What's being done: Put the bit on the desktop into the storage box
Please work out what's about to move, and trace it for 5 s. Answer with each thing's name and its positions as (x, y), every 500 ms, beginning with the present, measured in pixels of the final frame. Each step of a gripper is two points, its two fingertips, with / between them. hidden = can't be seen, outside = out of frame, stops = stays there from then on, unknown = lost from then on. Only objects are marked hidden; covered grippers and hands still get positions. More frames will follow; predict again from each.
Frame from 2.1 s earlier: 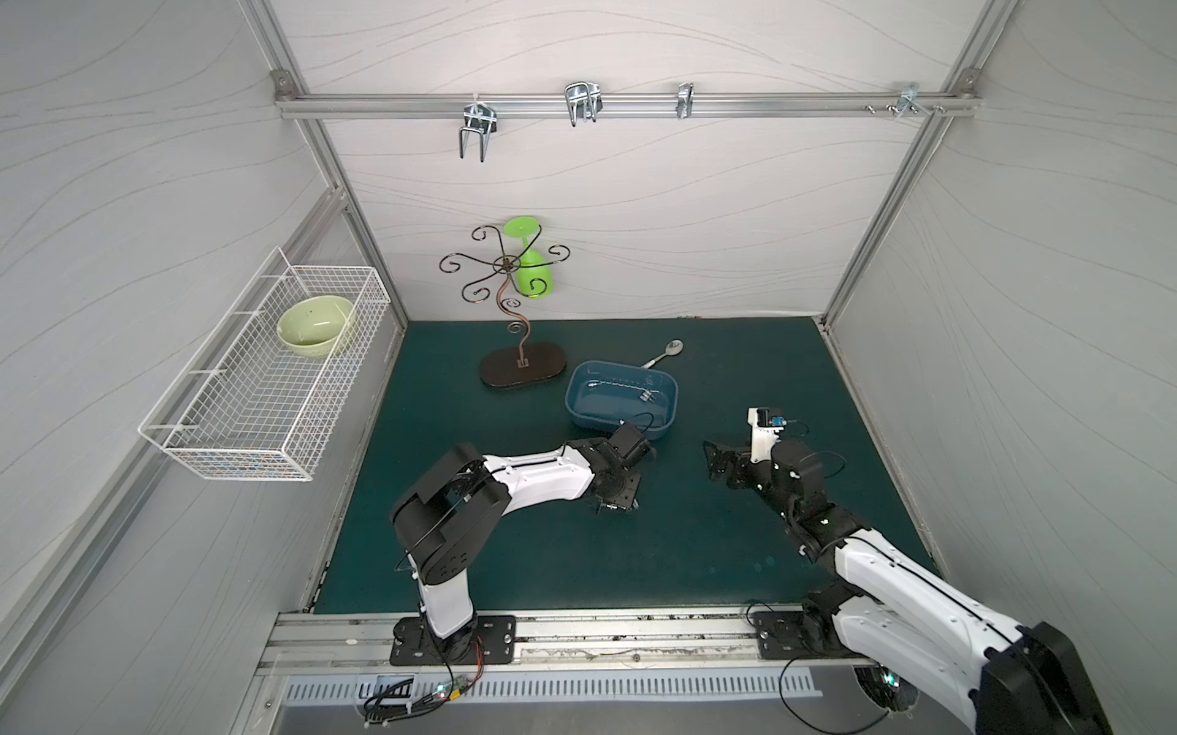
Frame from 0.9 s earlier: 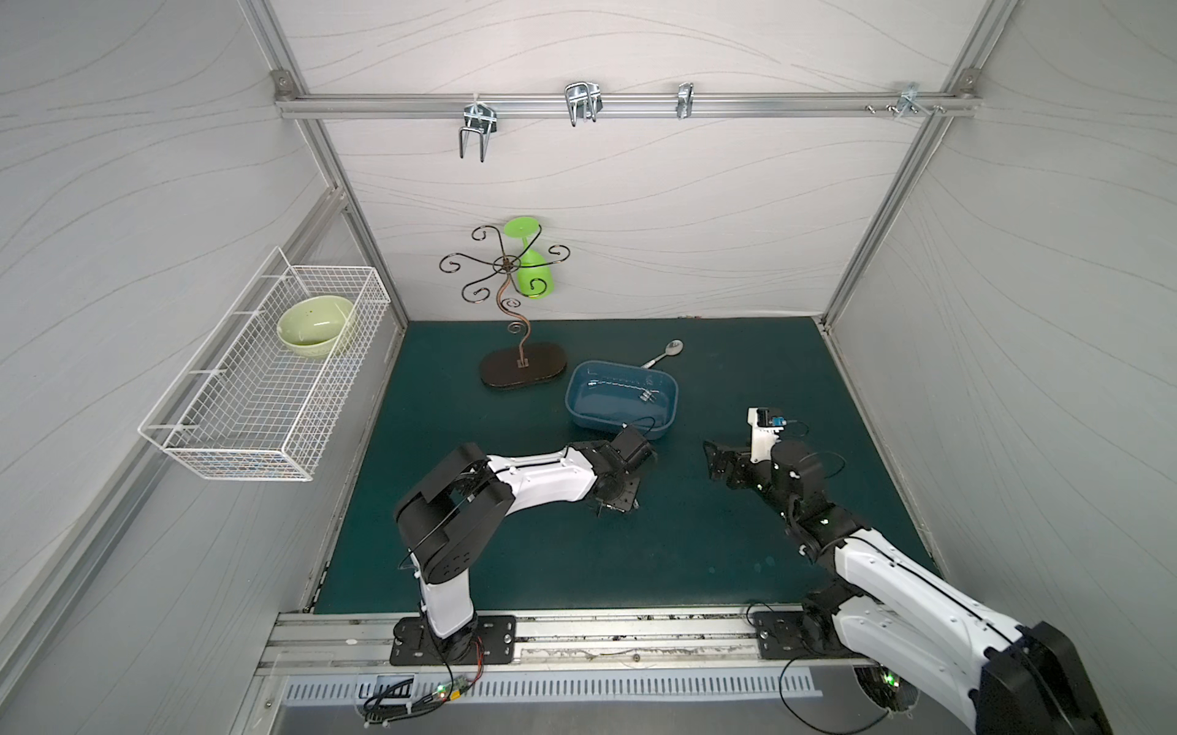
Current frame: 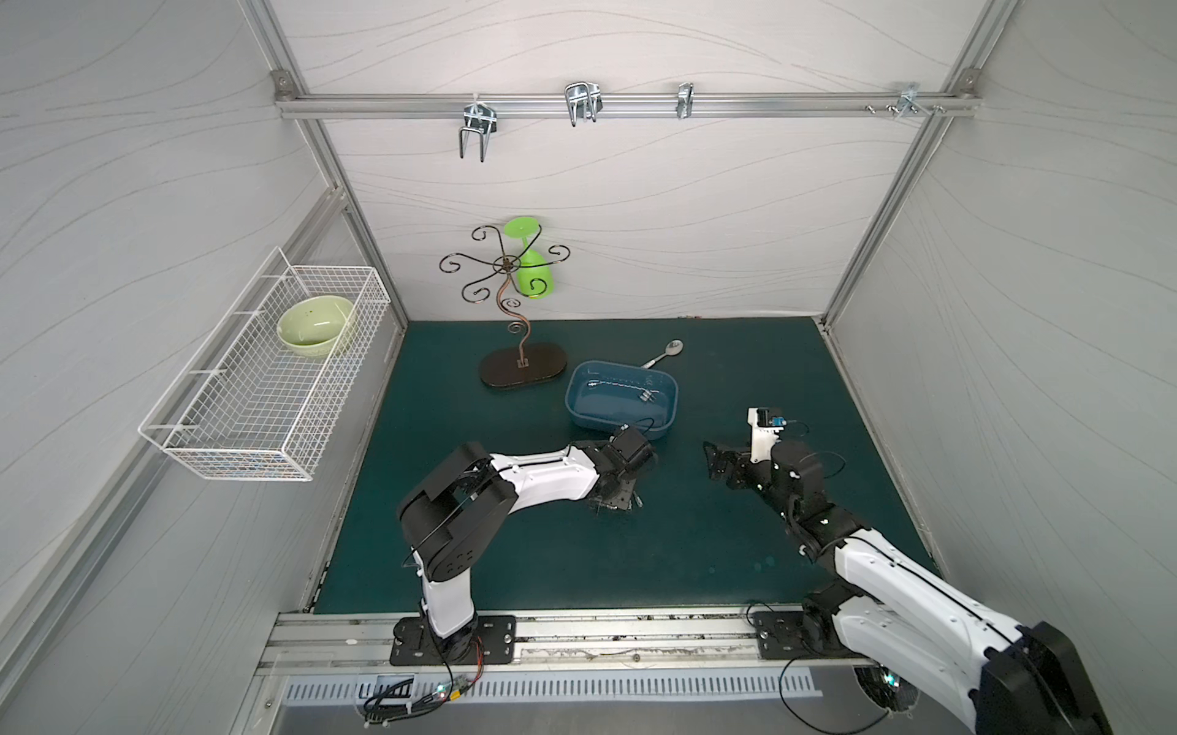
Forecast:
left gripper: (622, 503)/(629, 505) (631, 476)/(638, 478) (625, 432)/(633, 434) (623, 414)/(631, 416) (616, 407)/(628, 409) (601, 424)/(614, 428) (559, 472)/(574, 474) (550, 492)/(565, 494) stops
right gripper: (704, 443)/(710, 474) (704, 443)/(710, 474) (704, 443)/(710, 474) (703, 443)/(710, 474) (701, 444)/(708, 476) (682, 458)/(693, 487) (657, 498)/(671, 522) (651, 511)/(666, 531) (637, 508)/(650, 522) (632, 506)/(643, 520) (631, 508)/(640, 519)

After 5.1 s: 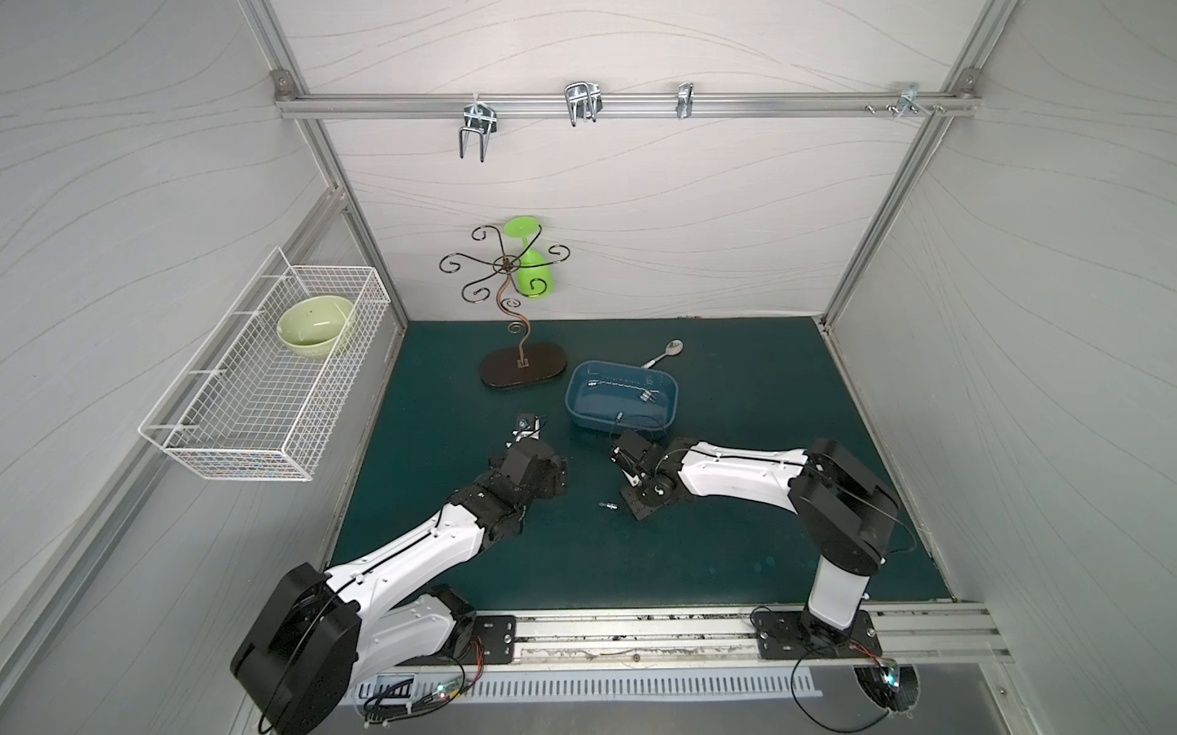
right gripper: (631, 509)/(640, 518) (634, 509)/(642, 515) (654, 460)/(659, 465) (649, 417)/(655, 422) (641, 405)/(648, 412) (630, 411)/(641, 424) (613, 454)/(629, 468) (616, 460)/(630, 473) stops

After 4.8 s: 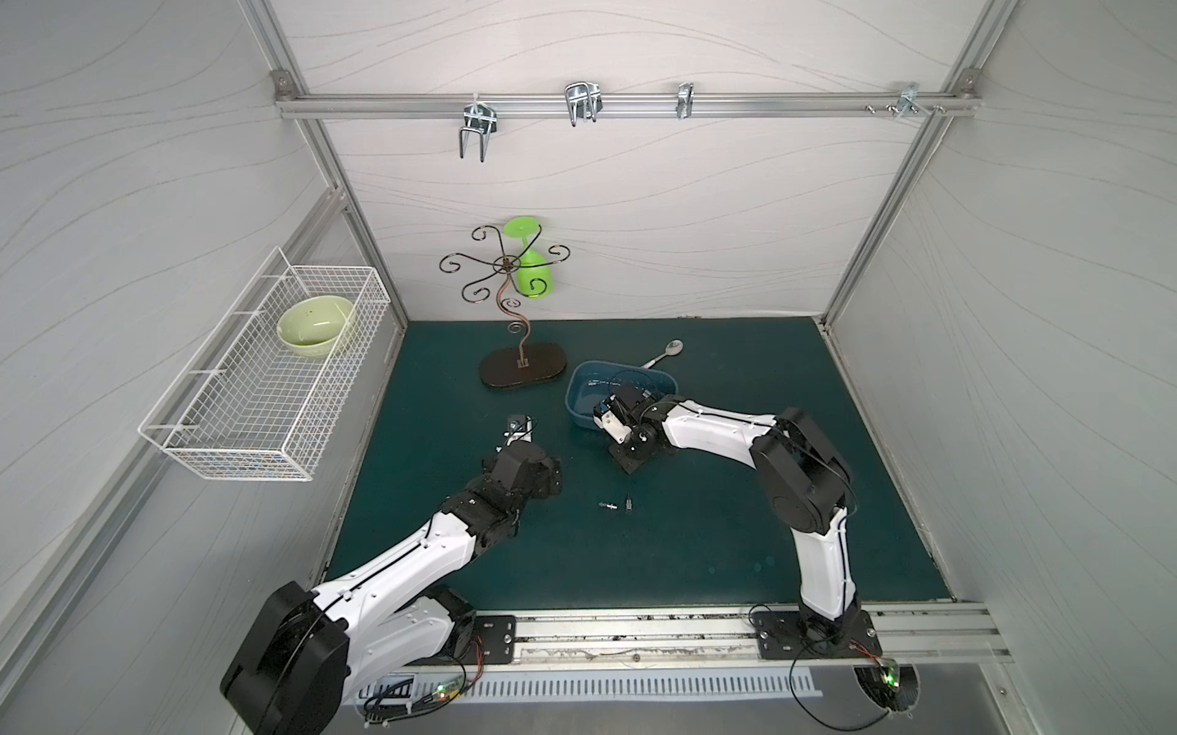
left gripper: (544, 489)/(559, 491) (544, 489)/(559, 491) (544, 489)/(559, 491) (546, 489)/(561, 491) (546, 491)/(561, 492) (548, 494)/(563, 496) (580, 503)/(595, 506) (612, 513)/(627, 516) (631, 514)/(645, 518) (636, 520)/(651, 522) (636, 526)/(651, 527)
right gripper: (622, 463)/(629, 469) (623, 467)/(631, 472) (639, 436)/(645, 441) (647, 404)/(653, 408) (636, 391)/(645, 404) (657, 393)/(666, 415) (676, 412)/(683, 435) (695, 430)/(701, 456) (706, 421)/(710, 448) stops

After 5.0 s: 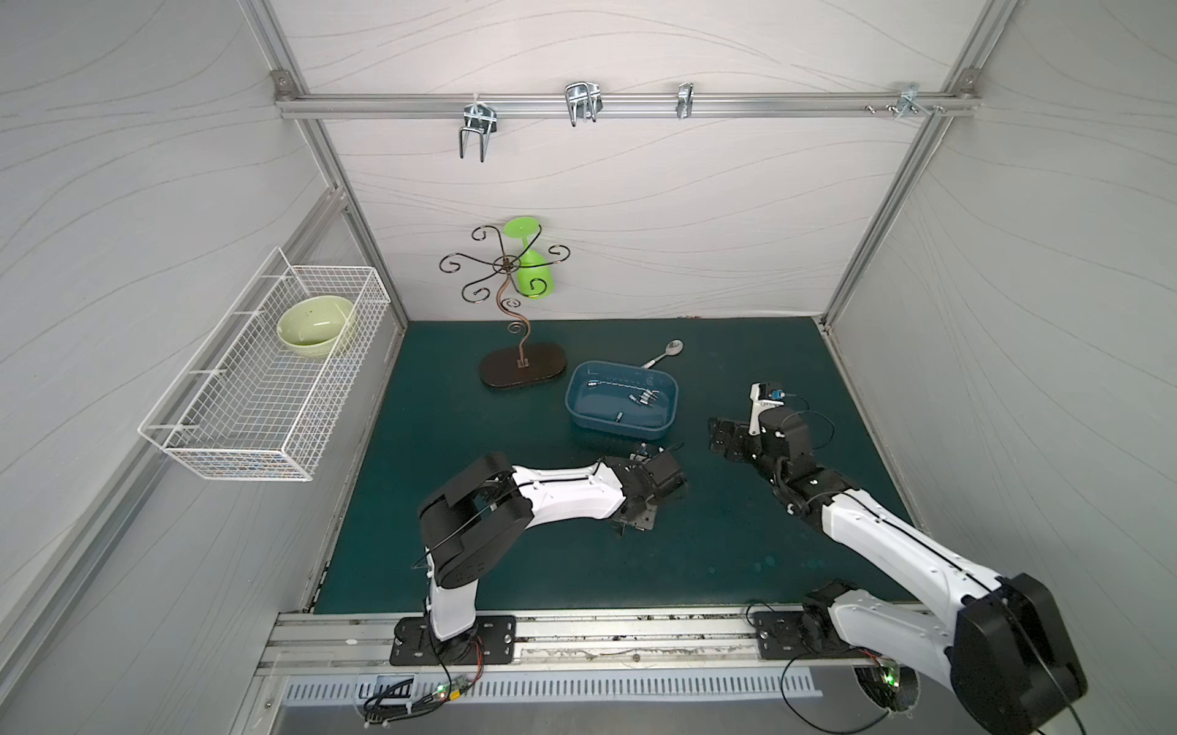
left gripper: (636, 526)/(651, 527) (641, 522)/(653, 523) (645, 520)/(653, 522) (645, 516)/(653, 517) (642, 478)/(650, 480) (634, 425)/(642, 427) (628, 409)/(636, 411) (611, 443)/(621, 447) (603, 503)/(617, 488) (605, 525)/(622, 503) (607, 524)/(623, 502)

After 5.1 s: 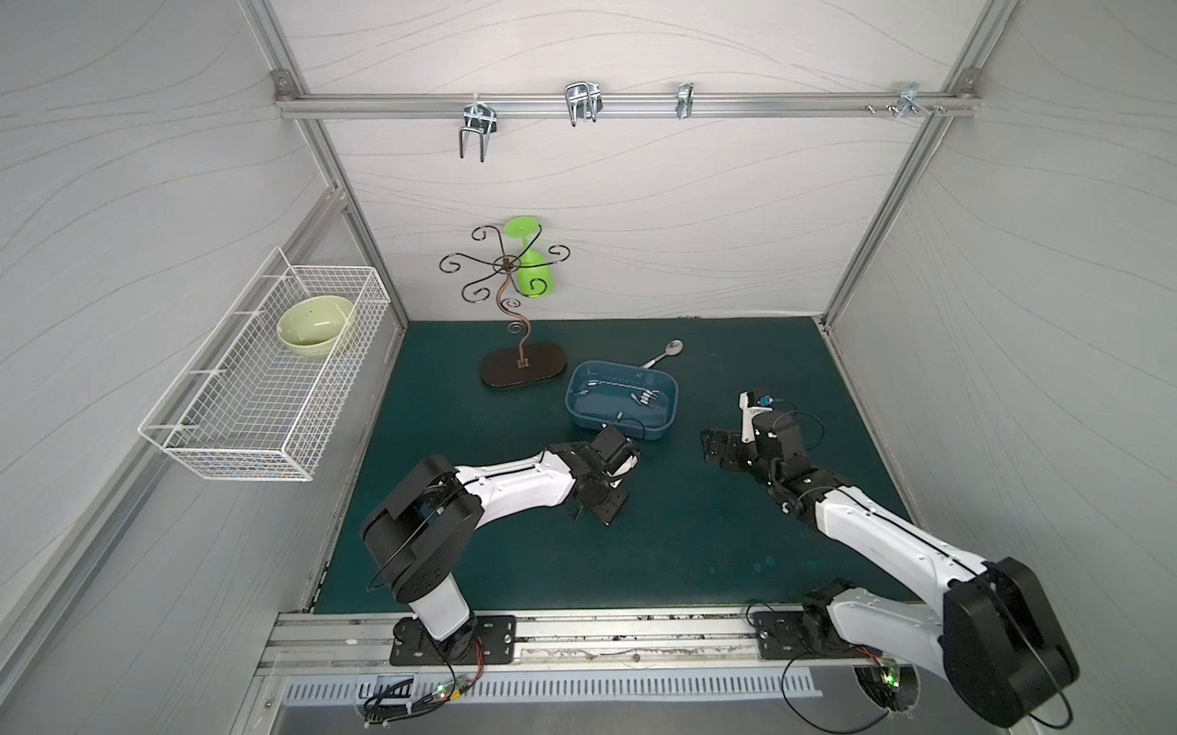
left gripper: (607, 524)/(623, 502) (607, 518)/(618, 506) (607, 516)/(615, 509) (614, 497)/(622, 492) (615, 453)/(622, 451) (615, 418)/(622, 418) (612, 410)/(625, 408) (588, 424)/(602, 414) (532, 463)/(550, 447) (482, 454)/(500, 441) (480, 454)/(497, 441)
right gripper: (703, 432)/(706, 458) (703, 432)/(706, 458) (703, 432)/(706, 458) (703, 432)/(706, 458) (703, 432)/(706, 458) (703, 432)/(706, 458) (703, 432)/(706, 458) (703, 429)/(706, 456) (712, 434)/(717, 465) (756, 417)/(752, 445) (776, 413)/(772, 441)

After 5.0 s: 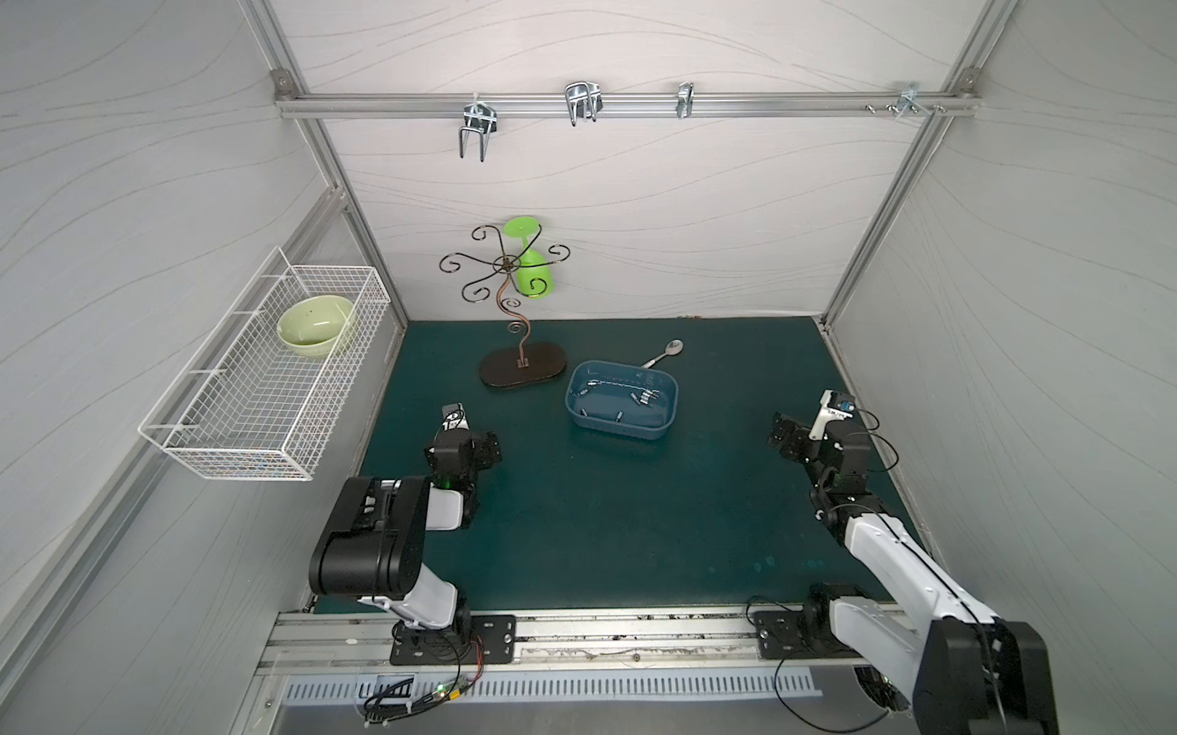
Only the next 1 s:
right gripper: (776, 413)/(772, 441) (765, 417)/(767, 445) (748, 430)/(747, 450)

